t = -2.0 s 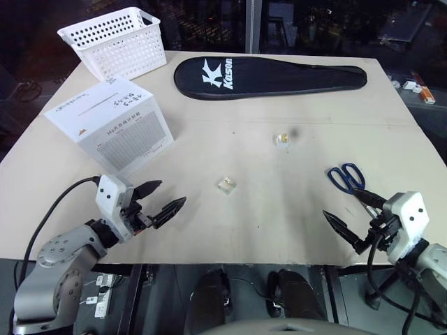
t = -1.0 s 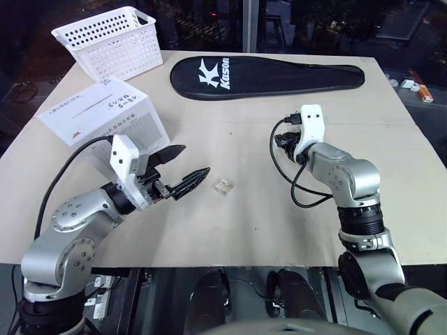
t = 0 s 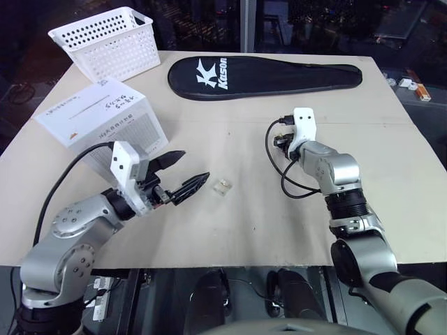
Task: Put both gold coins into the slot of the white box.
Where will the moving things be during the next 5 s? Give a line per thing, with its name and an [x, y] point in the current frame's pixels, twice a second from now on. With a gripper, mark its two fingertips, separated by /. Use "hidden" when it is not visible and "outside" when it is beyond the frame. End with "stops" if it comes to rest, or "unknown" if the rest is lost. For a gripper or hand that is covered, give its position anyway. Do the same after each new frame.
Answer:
gold coin: [279, 138] [282, 132] [254, 140] [250, 152] [249, 154] [250, 155] [251, 157] [208, 127] [121, 80] [100, 91] hidden
left gripper: [186, 152]/[210, 173] [189, 147]/[212, 168] [222, 135]/[233, 151] [240, 144]/[245, 158] [242, 147]/[246, 158] [247, 153]/[247, 156] [249, 155]/[249, 158] [205, 125]/[205, 128] [117, 78]/[118, 82] [98, 87]/[98, 90] [95, 92]/[106, 101]
right gripper: [278, 140]/[281, 137] [281, 134]/[283, 132] [254, 143]/[256, 139] [248, 155]/[251, 150] [247, 157]/[251, 151] [248, 159]/[251, 153] [248, 162]/[251, 155] [251, 166]/[259, 139] [259, 164]/[272, 119] [270, 155]/[288, 108] [270, 155]/[288, 108]

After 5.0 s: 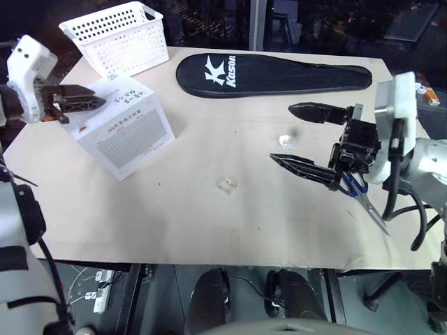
gold coin: [229, 183] [225, 183] [225, 182] [225, 182] [225, 179] [226, 166] [228, 159] [231, 157] [233, 158] [205, 126] [96, 57]
left gripper: [95, 92]/[106, 101] [178, 130]/[189, 146] [175, 148]/[186, 167] [172, 167]/[184, 188] [176, 175]/[188, 196] [203, 159]/[211, 176] [224, 155]/[225, 162] [228, 155]/[228, 159] [230, 156]/[230, 160] [201, 124]/[202, 128] [94, 55]/[94, 59]
right gripper: [270, 155]/[288, 108] [240, 186]/[251, 162] [235, 185]/[242, 169] [229, 183]/[233, 175] [226, 180]/[227, 177] [226, 169]/[229, 164] [229, 161]/[232, 157] [232, 160]/[234, 155] [234, 161]/[236, 156] [245, 163]/[254, 134] [273, 149]/[286, 112]

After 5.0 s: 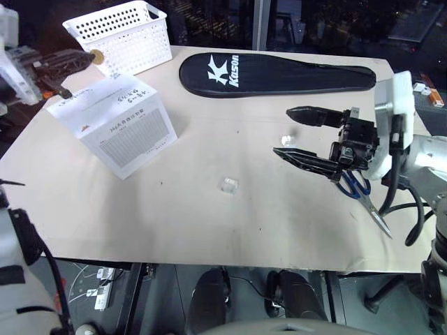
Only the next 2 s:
gold coin: [96, 57] [97, 91] [94, 96] hidden hidden
left gripper: [94, 55]/[94, 59] [95, 88]/[95, 91] [91, 91]/[94, 94] [104, 82]/[117, 90] [203, 133]/[215, 144]
right gripper: [273, 149]/[286, 112] [281, 158]/[296, 116] [286, 160]/[299, 117] [292, 165]/[306, 127] [316, 176]/[336, 153]

